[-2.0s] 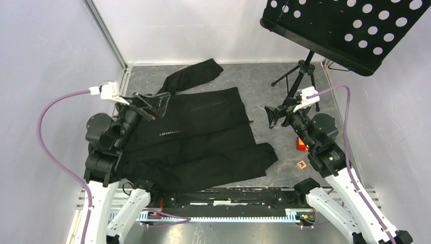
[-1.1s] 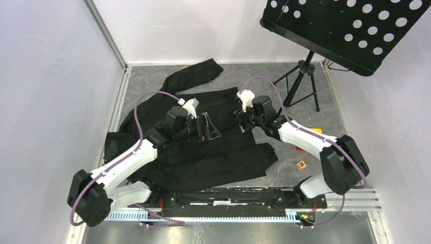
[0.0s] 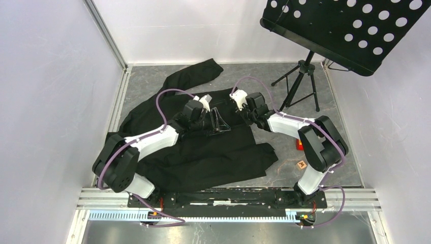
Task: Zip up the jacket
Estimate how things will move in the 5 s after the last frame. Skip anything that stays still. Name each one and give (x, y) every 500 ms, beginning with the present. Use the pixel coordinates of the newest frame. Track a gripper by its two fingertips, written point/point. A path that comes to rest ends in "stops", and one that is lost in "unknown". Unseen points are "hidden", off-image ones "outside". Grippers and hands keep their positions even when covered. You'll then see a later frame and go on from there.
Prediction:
robot's left gripper: (224, 130)/(230, 128) (230, 119)/(241, 118) (236, 121)/(247, 127) (235, 117)/(241, 120) (236, 117)/(236, 117) (233, 118)/(243, 122) (238, 116)/(246, 122) (241, 118)/(241, 118) (239, 113)/(239, 113) (242, 115)/(242, 115) (242, 116)/(242, 116)
robot's right gripper: (244, 117)/(244, 117) (245, 111)/(245, 111) (256, 125)/(258, 125) (253, 128)/(254, 127) (248, 127)/(252, 126) (251, 125)/(253, 125) (256, 122)/(259, 122) (253, 125)/(257, 125) (243, 120)/(249, 121) (243, 116)/(247, 118) (245, 115)/(247, 116)

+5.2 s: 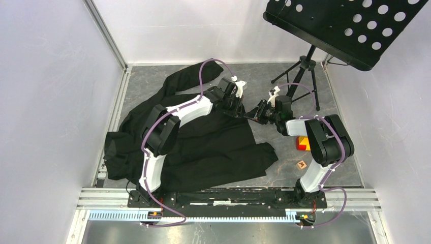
robot's right gripper: (245, 115)/(247, 116) (247, 116)/(247, 116) (247, 115)/(247, 115) (246, 115)/(246, 115) (244, 115)/(244, 115) (244, 114)/(244, 114) (243, 112)/(247, 112) (249, 114)/(257, 115) (253, 128)/(259, 129) (253, 132)/(254, 133) (251, 128)/(251, 128)

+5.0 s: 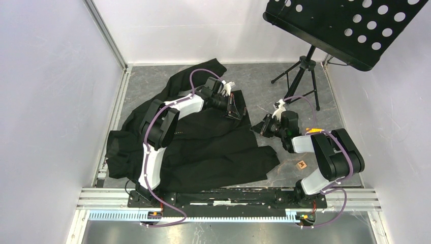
robot's left gripper: (241, 119)/(241, 119) (239, 120)/(239, 120) (234, 121)/(234, 121) (232, 123)/(232, 123) (233, 119)/(233, 119) (234, 115)/(234, 115) (236, 117)/(236, 117) (236, 117)/(236, 117) (235, 118)/(235, 118) (234, 118)/(234, 118) (233, 114)/(233, 114)
robot's right gripper: (251, 128)/(251, 128) (247, 122)/(247, 122) (243, 128)/(243, 128) (241, 129)/(241, 129) (246, 131)/(250, 131) (250, 127)/(259, 130) (244, 125)/(251, 131) (244, 125)/(252, 132) (245, 125)/(249, 129) (249, 124)/(249, 124) (244, 120)/(244, 120)

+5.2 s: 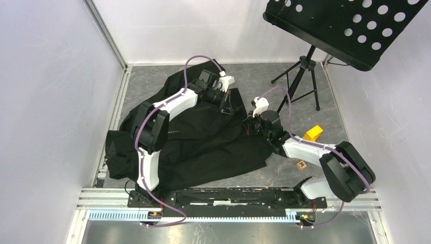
robot's right gripper: (243, 121)/(243, 121) (246, 125)/(246, 125) (246, 127)/(252, 129) (245, 122)/(253, 125) (247, 121)/(253, 125) (246, 122)/(253, 127) (244, 123)/(250, 128) (246, 121)/(248, 123) (245, 121)/(245, 121) (240, 119)/(240, 119) (239, 122)/(239, 122)

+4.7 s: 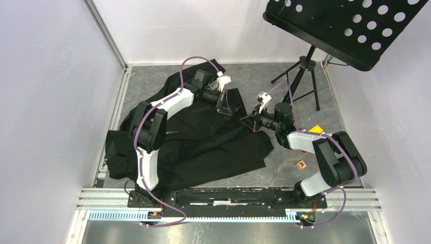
robot's left gripper: (232, 114)/(232, 114) (233, 118)/(233, 118) (232, 118)/(232, 118) (232, 119)/(232, 119) stops

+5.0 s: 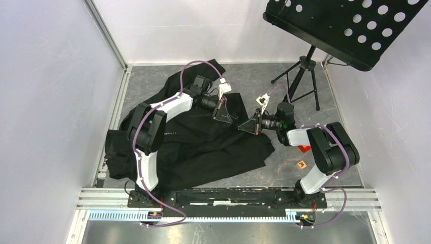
robot's left gripper: (232, 122)/(232, 122) (232, 122)/(232, 122) (232, 122)/(232, 122) (233, 122)/(233, 122) (233, 122)/(233, 122) (232, 123)/(232, 123) (233, 121)/(233, 121) (232, 118)/(233, 119) (224, 119)/(232, 119) (237, 122)/(239, 119) (235, 117)/(236, 113)
robot's right gripper: (239, 127)/(239, 127) (238, 124)/(238, 124) (238, 124)/(238, 124) (238, 123)/(238, 123) (238, 123)/(238, 123) (238, 123)/(238, 123) (240, 120)/(240, 120) (242, 119)/(242, 119) stops

